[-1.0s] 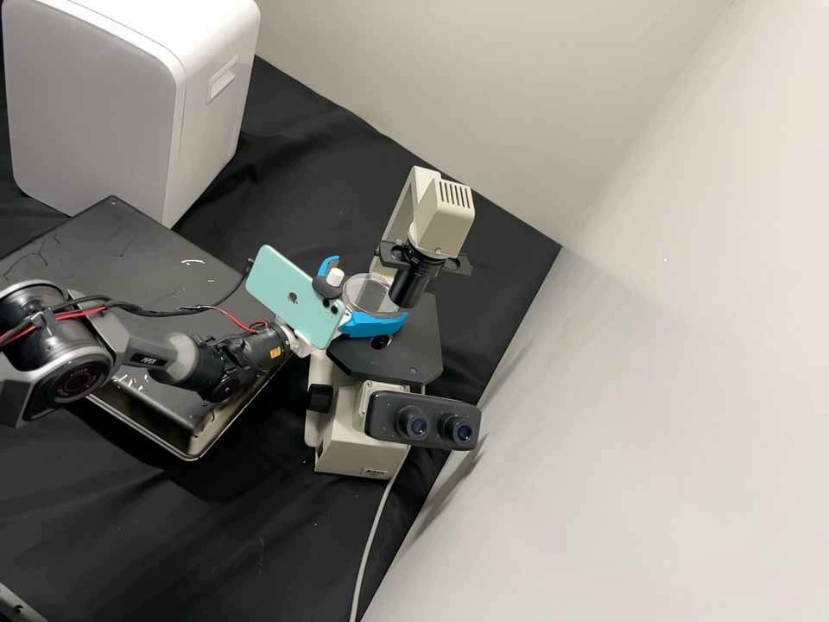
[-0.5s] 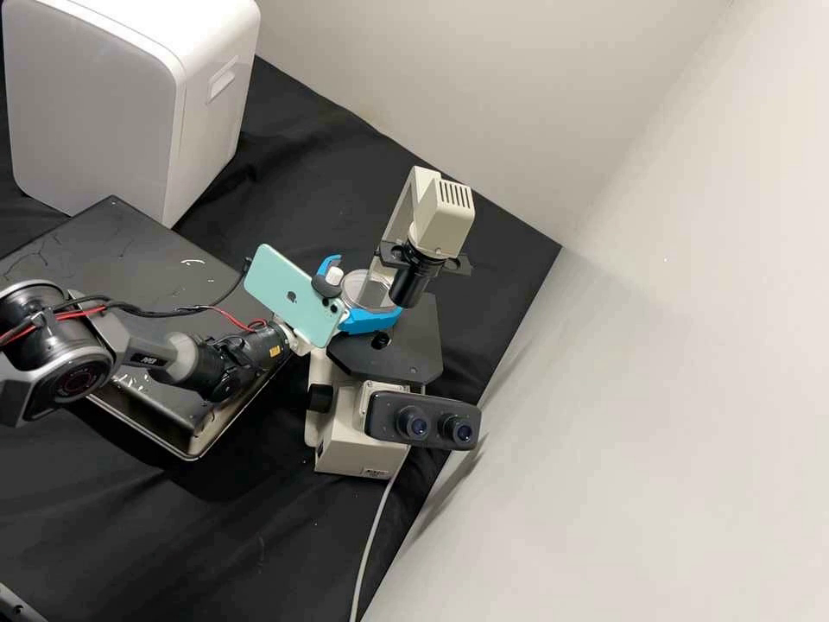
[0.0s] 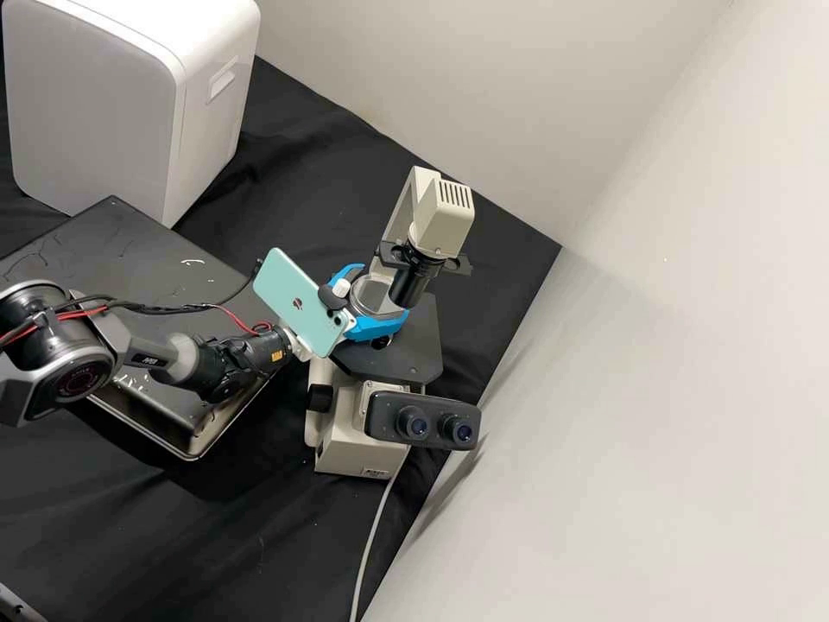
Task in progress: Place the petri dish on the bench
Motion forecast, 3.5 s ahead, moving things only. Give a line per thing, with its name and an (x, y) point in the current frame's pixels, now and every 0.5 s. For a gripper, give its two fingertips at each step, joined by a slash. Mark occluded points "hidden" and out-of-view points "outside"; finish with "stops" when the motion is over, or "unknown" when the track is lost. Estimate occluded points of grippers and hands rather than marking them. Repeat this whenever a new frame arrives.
clear petri dish: (377, 295) (377, 295) (372, 300) (354, 303) (322, 297) (287, 284) (253, 271) (227, 275)
blue two-finger gripper: (364, 266)/(409, 310) (365, 266)/(409, 310) (360, 268)/(402, 315) (342, 270)/(384, 318) (309, 263)/(354, 311) (272, 250)/(321, 297) (235, 237)/(288, 283) (207, 240)/(262, 284)

